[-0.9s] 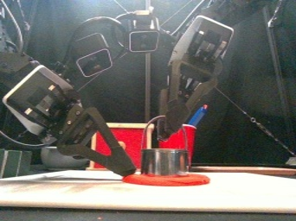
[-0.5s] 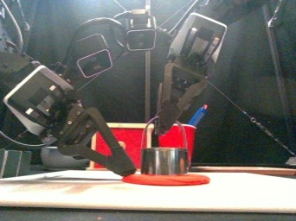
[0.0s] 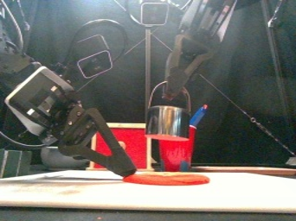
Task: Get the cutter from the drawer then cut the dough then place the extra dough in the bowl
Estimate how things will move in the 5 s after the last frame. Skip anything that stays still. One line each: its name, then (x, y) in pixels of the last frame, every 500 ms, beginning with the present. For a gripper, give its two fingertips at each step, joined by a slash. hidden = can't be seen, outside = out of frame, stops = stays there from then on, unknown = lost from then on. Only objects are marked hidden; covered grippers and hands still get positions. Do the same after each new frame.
round metal cutter with handle: (168, 115) (194, 131) (220, 146) (241, 158) stops
red dough: (166, 179) (164, 178) (163, 177) (161, 176) (161, 176) (161, 176) (160, 175) (155, 158) (134, 84) (81, 89) (69, 139)
left gripper: (130, 175)/(135, 171) (135, 167)/(140, 163) (141, 158)/(145, 155) (147, 154)/(150, 151) (155, 166)/(159, 164) (158, 173)/(163, 171) (156, 172)/(161, 170) (152, 151)/(156, 149) (130, 68)/(133, 65) (83, 74)/(85, 72) (72, 124)/(75, 122)
right gripper: (170, 97)/(166, 99) (193, 108)/(187, 110) (216, 119)/(207, 122) (234, 128)/(222, 131) (234, 127)/(222, 131) (234, 127)/(223, 132) (234, 128)/(224, 133) (236, 129)/(225, 134) (232, 125)/(221, 131) (232, 125)/(221, 131) (229, 126)/(219, 131)

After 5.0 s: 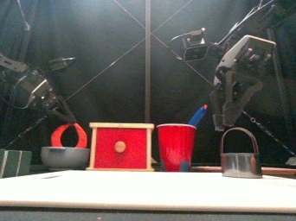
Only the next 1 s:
left gripper: (72, 124)/(75, 122) (65, 130)/(75, 125) (67, 119)/(78, 110)
right gripper: (229, 126)/(219, 131) (227, 125)/(218, 130) (223, 122)/(214, 127)

